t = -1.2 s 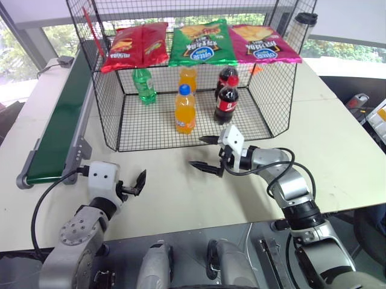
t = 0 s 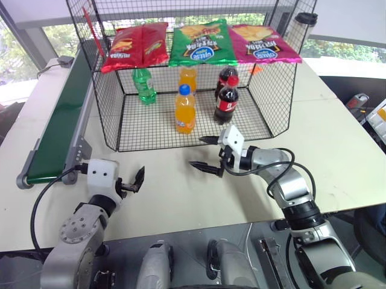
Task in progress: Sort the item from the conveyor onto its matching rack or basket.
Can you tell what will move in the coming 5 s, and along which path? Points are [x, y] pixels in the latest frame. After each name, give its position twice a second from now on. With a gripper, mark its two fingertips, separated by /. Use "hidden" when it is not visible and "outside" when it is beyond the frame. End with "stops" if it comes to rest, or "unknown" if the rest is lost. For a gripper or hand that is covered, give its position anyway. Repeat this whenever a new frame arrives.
green soda bottle with yellow cap: hidden hidden [64, 50] [68, 64] [61, 82] [50, 106] [36, 132] [30, 150] [37, 134] [89, 118] [131, 114]
left gripper: [104, 165]/[144, 166] [107, 165]/[146, 166] [104, 162]/[144, 162] [71, 155]/[114, 154] [38, 152]/[83, 151] [30, 158]/[73, 156] [25, 153]/[66, 150] [21, 150]/[57, 146] [28, 135]/[70, 131] [80, 123]/[117, 120] [122, 118]/[150, 116]
right gripper: [198, 138]/[189, 162] [198, 139]/[189, 162] [198, 142]/[188, 166] [192, 147]/[186, 174] [187, 149]/[184, 178] [185, 147]/[182, 176] [185, 146]/[181, 174] [186, 146]/[182, 174] [188, 142]/[182, 170] [196, 136]/[186, 160] [203, 132]/[191, 153]

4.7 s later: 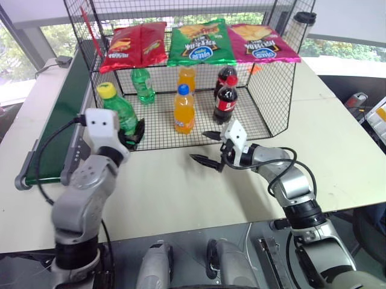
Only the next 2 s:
green soda bottle with yellow cap: [121, 115] [138, 113] [142, 116] stops
left gripper: [112, 120]/[144, 119] [128, 116]/[154, 114] [129, 115]/[156, 113] [111, 113]/[147, 111] [97, 143]/[137, 142]

